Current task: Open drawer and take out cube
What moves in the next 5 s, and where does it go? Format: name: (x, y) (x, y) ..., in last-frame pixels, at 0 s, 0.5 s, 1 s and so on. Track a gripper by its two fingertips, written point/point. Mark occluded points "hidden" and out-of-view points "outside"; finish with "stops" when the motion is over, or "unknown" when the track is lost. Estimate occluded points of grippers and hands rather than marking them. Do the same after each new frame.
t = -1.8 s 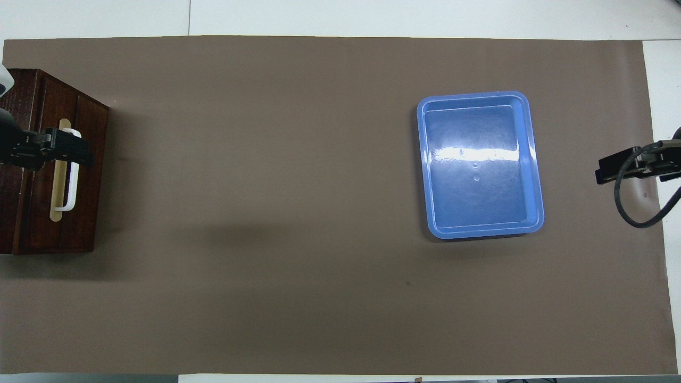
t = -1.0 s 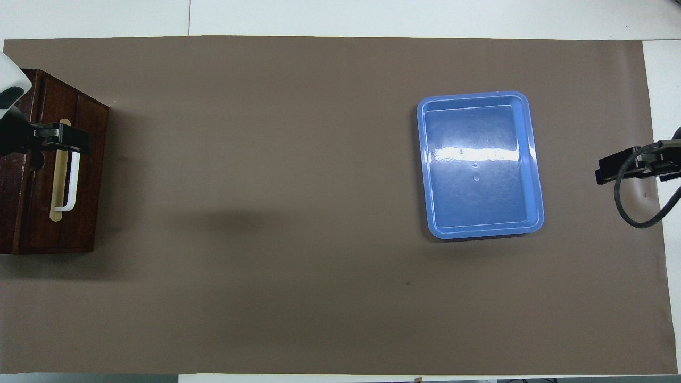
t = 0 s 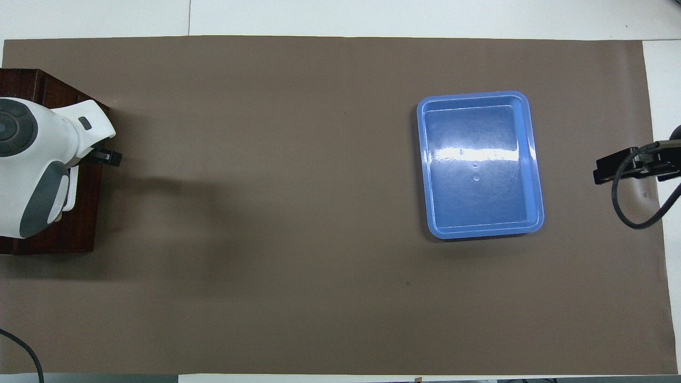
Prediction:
wooden drawer with white handle: (55, 166) (57, 166) (73, 164) (79, 163) stops
yellow cube: hidden hidden hidden hidden (86, 182) (86, 182) (86, 182) (86, 183) (83, 184) (95, 169) (157, 159)
robot's left gripper: (108, 157)/(60, 146) (129, 159)/(82, 153) (182, 148)/(138, 149) (194, 143)/(150, 147) (89, 105)/(40, 131) (84, 143)/(43, 170) (98, 160)/(59, 187) (96, 162)/(63, 188) (86, 165)/(65, 182) (56, 141)/(35, 163) (158, 142)/(151, 170)
robot's right gripper: (659, 173)/(599, 176) (654, 172)/(594, 176) (652, 173)/(593, 177) (652, 173)/(593, 177) (653, 173)/(594, 177) (655, 174)/(596, 177) (652, 175)/(595, 177) (642, 180)/(587, 175) (562, 197)/(518, 172) (442, 194)/(414, 155) (379, 202)/(358, 158)

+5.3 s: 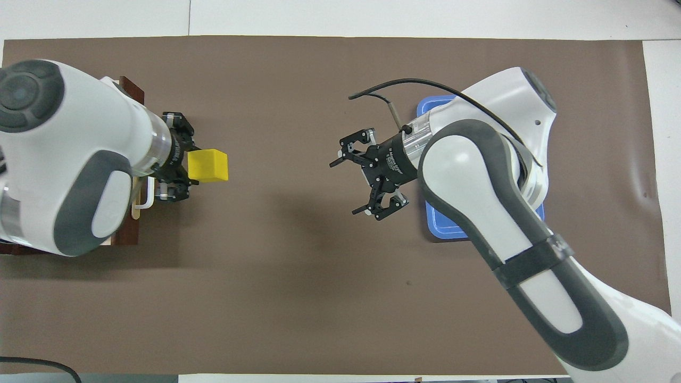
wooden drawer with white handle: (83, 163) (83, 163) (83, 163) (83, 163) (83, 163) (83, 163) (83, 163) (83, 163) (81, 164) (70, 166) (53, 167)
yellow cube: (208, 166) (260, 174) (288, 184) (289, 181) (289, 181) (292, 183) (292, 180) (315, 165) (421, 136) (453, 156) (473, 188)
robot's left gripper: (210, 155)/(209, 182) (265, 172)/(270, 198) (271, 172)/(278, 198) (272, 171)/(278, 197) (272, 172)/(279, 198) (273, 173)/(279, 199) (266, 163)/(276, 199) (189, 136)/(200, 181) (143, 137)/(138, 181) (89, 138)/(80, 181) (58, 144)/(47, 187)
robot's right gripper: (350, 210)/(329, 168) (318, 188)/(308, 144) (300, 200)/(289, 156) (302, 204)/(289, 161) (298, 201)/(289, 167) (296, 195)/(289, 170) (299, 189)/(292, 163) (330, 175)/(324, 149) (430, 146)/(426, 121) (464, 177)/(458, 155) (475, 199)/(469, 178)

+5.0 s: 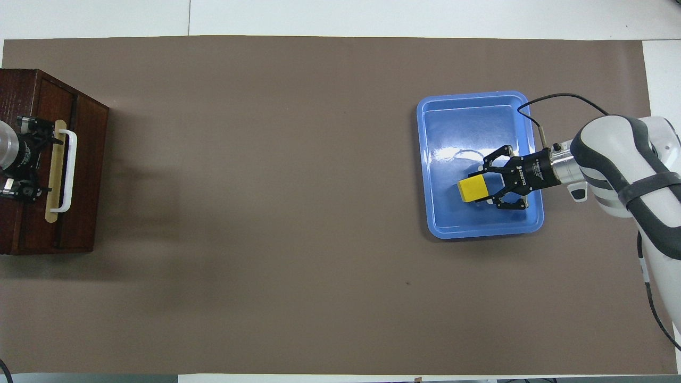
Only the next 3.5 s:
robot's left gripper: (58, 144)/(47, 187) (49, 138)/(26, 182) (80, 178)/(30, 206) (112, 190)/(58, 202) (108, 189)/(53, 199) (107, 190)/(52, 197) (102, 188)/(47, 195) (91, 170)/(35, 178)
robot's right gripper: (475, 199)/(469, 178) (473, 207)/(467, 186) (479, 212)/(470, 176) (488, 187)/(476, 149) (549, 177)/(517, 141) (624, 162)/(571, 156) (654, 155)/(593, 163) (636, 159)/(580, 165)

